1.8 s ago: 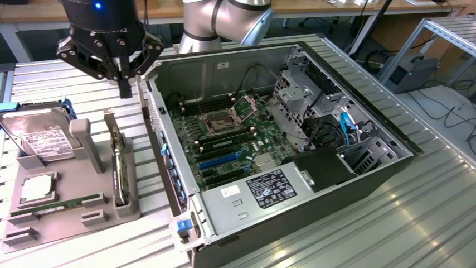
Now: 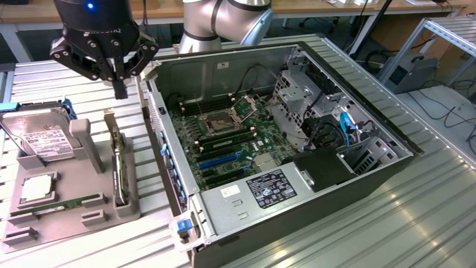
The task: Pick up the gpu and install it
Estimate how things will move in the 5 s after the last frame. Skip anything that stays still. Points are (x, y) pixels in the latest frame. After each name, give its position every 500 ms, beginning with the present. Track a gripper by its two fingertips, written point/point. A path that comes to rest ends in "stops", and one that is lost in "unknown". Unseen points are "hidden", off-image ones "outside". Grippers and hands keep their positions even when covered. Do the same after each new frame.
gripper: (122, 95)/(122, 95) (121, 95)/(121, 96) (119, 96)/(119, 96) (118, 96)/(118, 96) (117, 96)/(117, 96) (116, 96)/(116, 96) (115, 96)/(115, 97) (114, 97)/(114, 97) (113, 97)/(113, 97) (114, 98)/(113, 98) (114, 101)/(114, 101)

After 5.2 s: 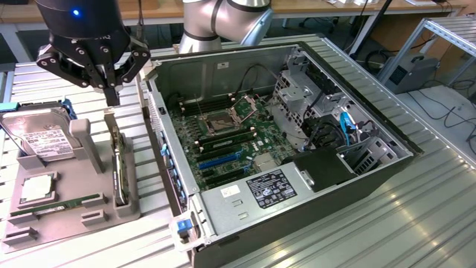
gripper: (114, 102)/(114, 102) (115, 105)/(114, 105) (115, 106)/(115, 106) (116, 107)/(115, 107) (116, 109)/(115, 109) (116, 110)/(116, 110) (116, 111)/(116, 111) (117, 112)/(116, 112) stops

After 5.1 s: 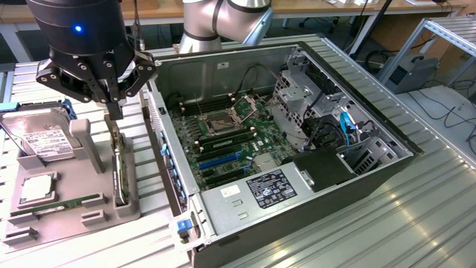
gripper: (117, 116)/(117, 116) (118, 117)/(117, 117) (118, 118)/(117, 118) (118, 120)/(118, 120) (119, 122)/(118, 122) (119, 124)/(119, 124) (119, 124)/(119, 124) (119, 124)/(119, 124) (134, 124)/(105, 129) (135, 130)/(107, 135) (135, 131)/(108, 136)

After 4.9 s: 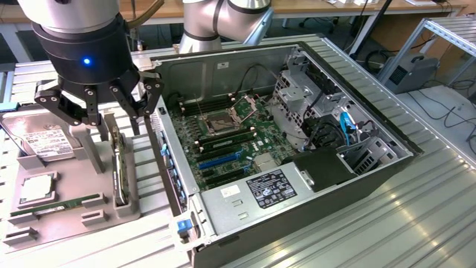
gripper: (135, 131)/(108, 136) (135, 132)/(108, 137) (136, 133)/(108, 138) (136, 134)/(109, 139) (136, 135)/(109, 141) (136, 137)/(110, 142) (137, 138)/(110, 143) stops

